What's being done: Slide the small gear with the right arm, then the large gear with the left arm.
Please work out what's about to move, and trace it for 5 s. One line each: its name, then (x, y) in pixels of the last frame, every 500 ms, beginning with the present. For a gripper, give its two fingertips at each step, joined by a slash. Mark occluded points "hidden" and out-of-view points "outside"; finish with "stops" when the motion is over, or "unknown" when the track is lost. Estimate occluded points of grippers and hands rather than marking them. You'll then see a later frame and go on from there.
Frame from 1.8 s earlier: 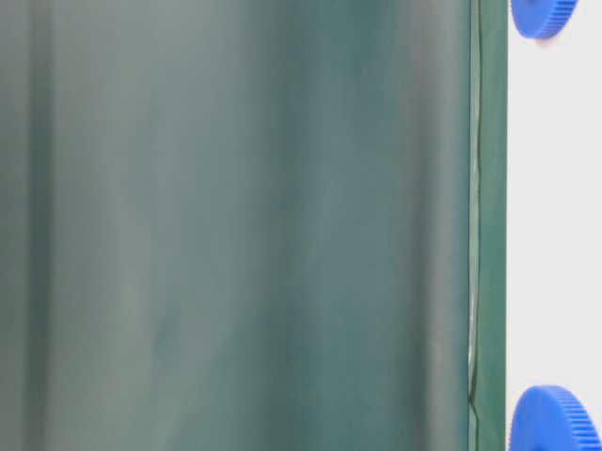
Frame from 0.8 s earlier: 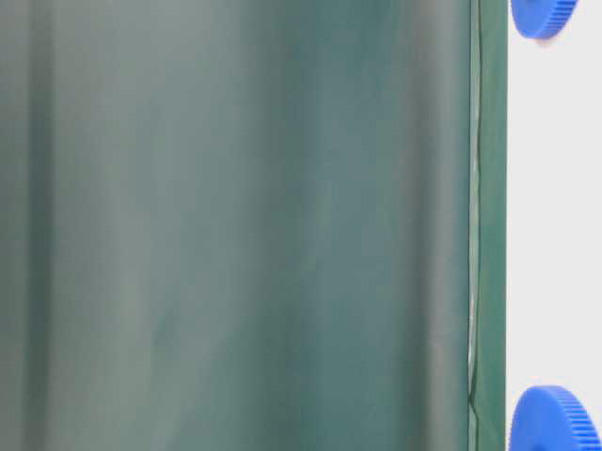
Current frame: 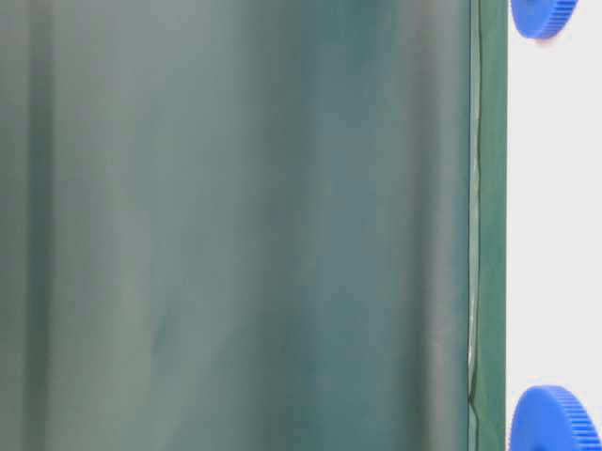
small blue gear: (544, 9) (544, 9) (544, 11) (544, 13) (547, 69) (552, 164) (557, 259) (559, 302) (561, 331) (563, 315) (564, 292)
right gripper: outside outside outside outside outside outside (525, 289)/(530, 283) (526, 313)/(532, 306) (528, 344)/(535, 336) (531, 324)/(538, 317) (534, 295)/(541, 288)

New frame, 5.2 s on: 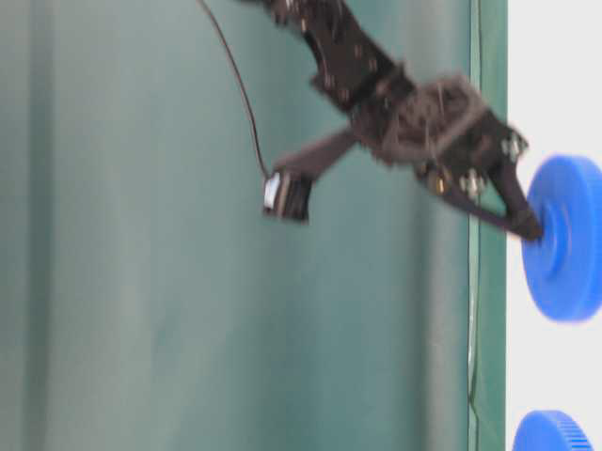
small blue gear: (564, 238) (562, 58) (554, 13) hidden hidden hidden hidden hidden hidden hidden hidden
right gripper: (535, 239)/(542, 232) (530, 55)/(537, 49) outside outside outside outside outside outside outside outside outside

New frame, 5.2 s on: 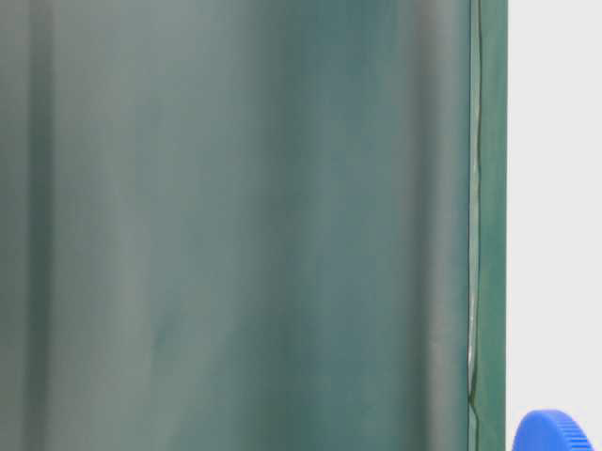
large blue gear: (552, 443) (552, 443) (552, 443) (552, 443) (553, 440) (553, 436) (552, 364) (553, 189) (560, 79) (565, 67) (566, 67)
left gripper: outside outside outside outside outside outside (516, 333)/(521, 338) (519, 185)/(523, 190) (531, 64)/(536, 70) (536, 49)/(541, 57) (537, 51)/(542, 58)

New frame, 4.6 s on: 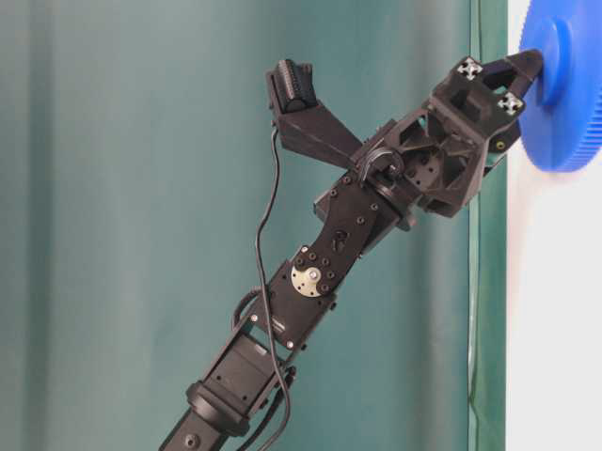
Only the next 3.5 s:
large blue gear: (566, 69) (566, 67) (566, 67) (565, 224) (560, 398) (556, 436) (554, 445) (554, 448)
left gripper: (537, 52)/(542, 59) (537, 51)/(542, 58) (537, 52)/(542, 58) (535, 217)/(539, 223) (530, 409)/(535, 414) outside outside outside

